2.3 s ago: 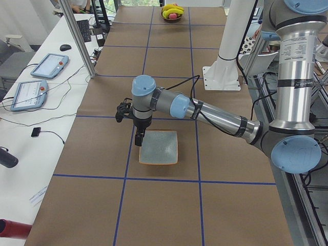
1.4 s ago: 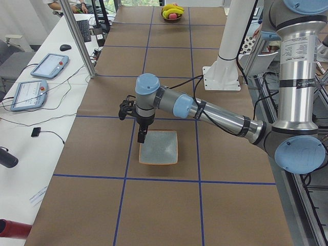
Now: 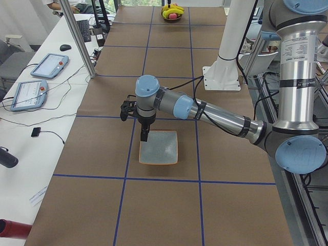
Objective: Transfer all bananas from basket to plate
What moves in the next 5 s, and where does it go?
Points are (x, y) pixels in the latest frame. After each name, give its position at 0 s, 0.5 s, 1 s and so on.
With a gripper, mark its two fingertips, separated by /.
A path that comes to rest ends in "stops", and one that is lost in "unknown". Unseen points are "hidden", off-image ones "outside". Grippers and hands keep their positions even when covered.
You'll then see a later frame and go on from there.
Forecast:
slender yellow banana: (174, 11) (174, 11) (174, 11) (174, 11) (174, 11) (174, 11) (174, 11) (173, 11) (171, 10) (168, 9) (165, 10)
robot's left gripper: (145, 140)/(147, 124) (144, 140)/(147, 124) (144, 140)/(147, 124) (144, 140)/(147, 125) (144, 140)/(147, 124) (144, 140)/(147, 124) (144, 140)/(147, 124) (144, 139)/(147, 124) (144, 139)/(147, 123) (144, 137)/(146, 121) (142, 116)/(143, 101)
robot's right gripper: (172, 8)/(171, 4) (177, 10)/(176, 5) (176, 11)/(176, 6) (176, 11)/(176, 7) (178, 12)/(179, 8) (179, 13)/(180, 9) (180, 13)/(180, 10) (179, 13)/(180, 11) (178, 12)/(178, 11) (174, 10)/(174, 9) (165, 13)/(165, 12)

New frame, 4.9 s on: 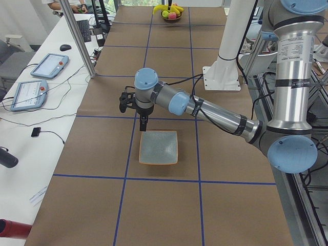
slender yellow banana: (165, 8) (161, 21) (157, 34) (156, 40) (156, 42) (157, 44) (157, 45) (157, 45) (158, 46) (159, 47) (154, 69)
robot's left gripper: (142, 120)/(144, 105) (143, 88)/(143, 74) (145, 67)/(144, 53) (145, 54)/(143, 41) (149, 49)/(146, 36) (153, 48)/(149, 35) (155, 48)/(152, 36) (155, 47)/(152, 36) (155, 44)/(153, 39) (154, 45)/(153, 40) (152, 63)/(151, 58)
robot's right gripper: (167, 13)/(166, 12) (157, 23)/(157, 22) (158, 37)/(158, 36) (163, 43)/(164, 43) (165, 45)/(165, 45) (165, 45)/(165, 45) (165, 45)/(165, 45) (165, 45)/(166, 45) (166, 45)/(166, 46) (166, 40)/(167, 42) (163, 34)/(164, 36)

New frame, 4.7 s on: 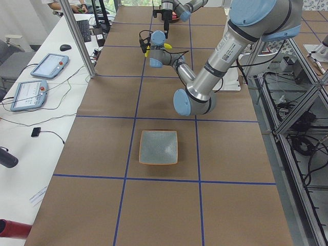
slender yellow banana: (159, 47) (151, 80) (148, 111) (152, 134) (155, 141) (158, 148) (160, 149) (160, 149) (158, 148) stops
robot's left gripper: (154, 48)/(153, 43) (149, 73)/(148, 68) (146, 113)/(146, 108) (150, 141)/(151, 135) (152, 153)/(153, 147) (154, 152)/(154, 146) (157, 151)/(157, 145) (157, 153)/(157, 146) (155, 152)/(156, 139) (150, 141)/(152, 127) (149, 136)/(151, 122)
robot's right gripper: (166, 38)/(167, 40) (161, 33)/(162, 34) (157, 32)/(159, 33) (156, 33)/(159, 33) (156, 34)/(159, 34) (156, 34)/(159, 34) (156, 35)/(159, 35) (156, 35)/(158, 35) (156, 34)/(158, 34) (155, 27)/(157, 26) (157, 15)/(159, 13)

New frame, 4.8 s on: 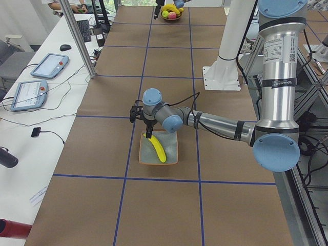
thick yellow banana: (172, 9) (172, 9) (172, 9) (172, 9) (172, 9) (171, 9) (171, 9) (170, 9) (167, 6) (163, 9) (160, 19)
robot's left gripper: (149, 136)/(151, 122) (149, 136)/(151, 122) (149, 135)/(150, 121) (149, 135)/(150, 121) (149, 135)/(150, 121) (149, 135)/(150, 121) (149, 135)/(150, 121) (149, 134)/(150, 121) (148, 134)/(150, 120) (143, 122)/(144, 108) (138, 96)/(138, 82)
robot's right gripper: (156, 20)/(157, 18) (164, 11)/(166, 9) (172, 10)/(174, 6) (173, 9)/(176, 5) (173, 11)/(175, 6) (173, 12)/(176, 7) (174, 12)/(176, 8) (174, 11)/(175, 9) (172, 7)/(173, 6) (166, 8)/(167, 6) (157, 17)/(158, 17)

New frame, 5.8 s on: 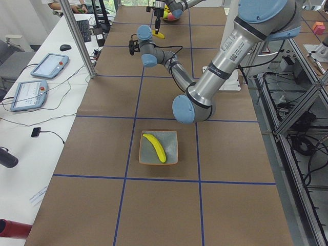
thick yellow banana: (155, 34) (155, 38) (155, 42) (155, 44) (156, 45) (157, 46) (157, 46) (157, 46) (154, 55) (149, 70) (150, 97)
robot's left gripper: (149, 62)/(149, 50) (152, 53)/(151, 41) (154, 51)/(152, 39) (156, 50)/(154, 39) (156, 50)/(155, 39) (156, 50)/(154, 38) (156, 49)/(155, 40) (156, 48)/(155, 43) (156, 50)/(154, 44) (150, 69)/(150, 64) (151, 99)/(152, 93)
robot's right gripper: (158, 36)/(158, 36) (160, 41)/(161, 41) (162, 44)/(163, 45) (164, 45)/(164, 46) (164, 45)/(164, 46) (165, 46)/(165, 46) (166, 46)/(166, 47) (165, 45)/(165, 46) (163, 40)/(164, 41) (161, 36)/(162, 37) (161, 35)/(162, 35)

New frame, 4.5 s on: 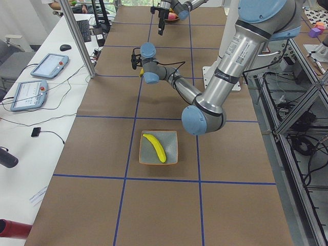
thick yellow banana: (149, 71) (150, 98) (151, 125) (149, 136) (147, 144) (145, 151) (147, 150) (151, 150) (155, 150) stops
robot's left gripper: (150, 71)/(149, 65) (151, 101)/(152, 95) (147, 126)/(150, 120) (143, 137)/(147, 132) (142, 146)/(146, 142) (139, 150)/(144, 146) (142, 149)/(147, 146) (143, 150)/(148, 146) (140, 147)/(150, 140) (141, 137)/(151, 130) (142, 126)/(150, 117)
robot's right gripper: (160, 35)/(162, 36) (161, 35)/(162, 35) (160, 35)/(162, 35) (160, 35)/(161, 35) (160, 35)/(161, 36) (160, 36)/(161, 36) (160, 36)/(162, 37) (160, 36)/(162, 37) (160, 36)/(162, 36) (161, 35)/(162, 36) (163, 30)/(164, 30)

